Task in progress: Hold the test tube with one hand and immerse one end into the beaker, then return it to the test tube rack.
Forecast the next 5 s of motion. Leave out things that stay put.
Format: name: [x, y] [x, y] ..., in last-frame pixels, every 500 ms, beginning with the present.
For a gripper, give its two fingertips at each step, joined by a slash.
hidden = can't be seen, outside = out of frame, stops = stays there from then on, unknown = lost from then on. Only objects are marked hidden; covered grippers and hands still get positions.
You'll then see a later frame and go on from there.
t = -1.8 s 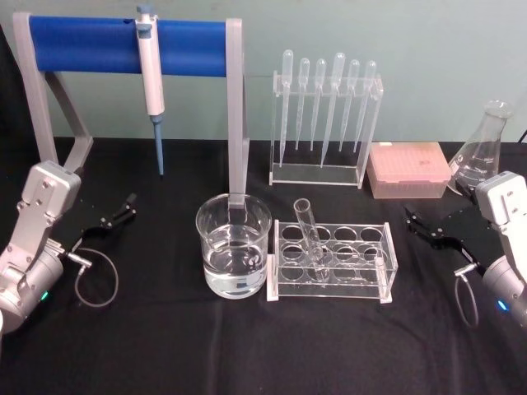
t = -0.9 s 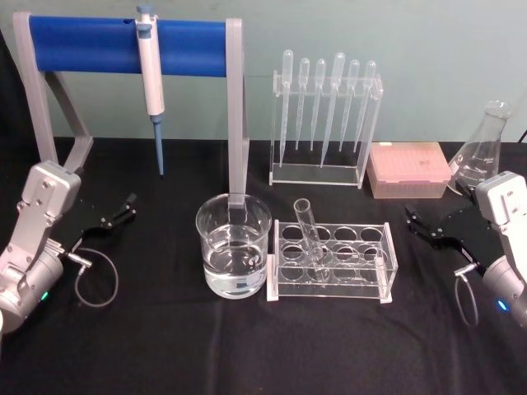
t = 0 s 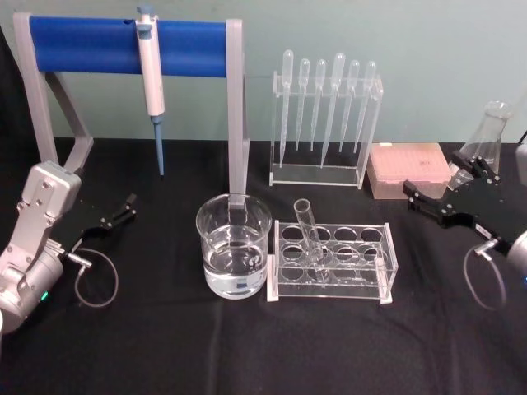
glass test tube: [313, 242] [313, 242] [313, 242] [313, 242] [313, 242] [313, 242] [313, 241] [312, 240] [317, 235] [326, 208] [322, 181]
robot's right gripper: [407, 190]/[452, 161] [407, 241]/[434, 192] [371, 269]/[387, 216] [332, 263]/[349, 212] [306, 257]/[322, 206] [299, 254]/[315, 204] [301, 247]/[312, 210] [306, 235]/[311, 221] [312, 231]/[315, 219] [328, 198]/[334, 188] [323, 169]/[329, 159]

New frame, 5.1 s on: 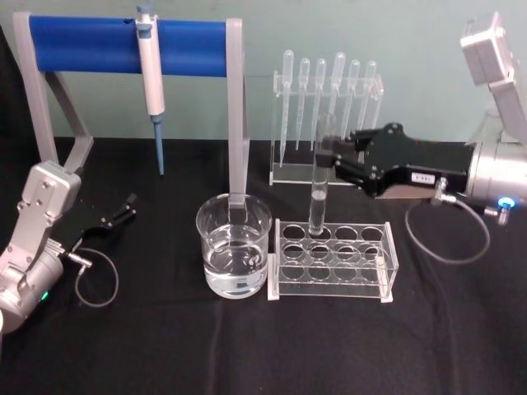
glass test tube: [321, 175] [321, 164] [321, 155] stops
robot's right gripper: [321, 160]/[327, 150] [321, 141]/[327, 131] stops

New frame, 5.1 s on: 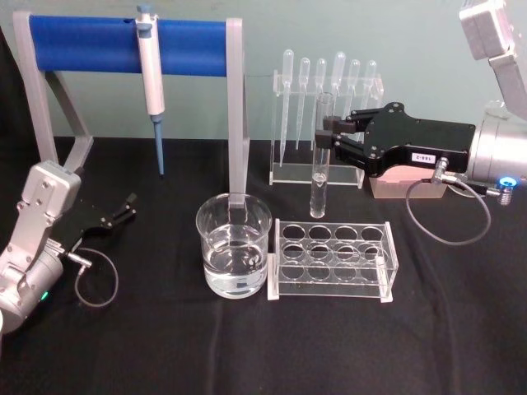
glass test tube: [321, 155] [321, 155] [321, 155] [318, 152] [285, 146] [247, 154] [238, 187] [236, 205] [240, 212] [240, 216] [240, 218]
robot's right gripper: [321, 142]/[327, 131] [322, 141]/[327, 131] [321, 142]/[327, 131] [321, 142]/[327, 131] [288, 128]/[293, 118] [245, 140]/[250, 128] [238, 176]/[242, 165] [235, 194]/[240, 183] [239, 201]/[244, 191] [238, 208]/[243, 197] [238, 207]/[243, 197]

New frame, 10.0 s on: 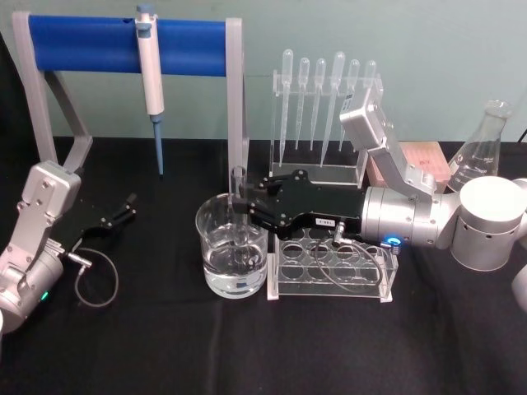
glass test tube: [240, 217] [240, 217] [240, 211] [246, 182] [281, 155] [321, 181] [330, 197] [330, 207] [331, 215] [328, 222] [326, 229]
robot's right gripper: [238, 207]/[243, 197] [238, 207]/[243, 197] [239, 202]/[243, 192] [240, 166]/[245, 154] [278, 135]/[283, 123] [330, 176]/[335, 164] [335, 190]/[340, 179] [333, 198]/[338, 187] [330, 210]/[336, 199] [326, 223]/[331, 212] [325, 227]/[330, 216]

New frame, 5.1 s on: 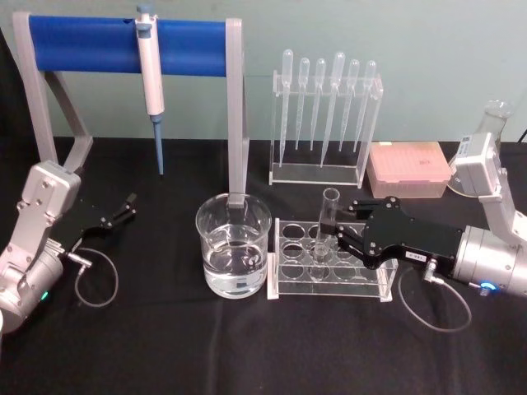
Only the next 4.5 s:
glass test tube: [325, 231] [325, 234] [323, 242] stops
robot's right gripper: [325, 227]/[330, 217] [322, 230]/[331, 213] [316, 238]/[334, 201] [327, 207]/[353, 163] [364, 171]/[405, 151] [381, 177]/[429, 163] stops

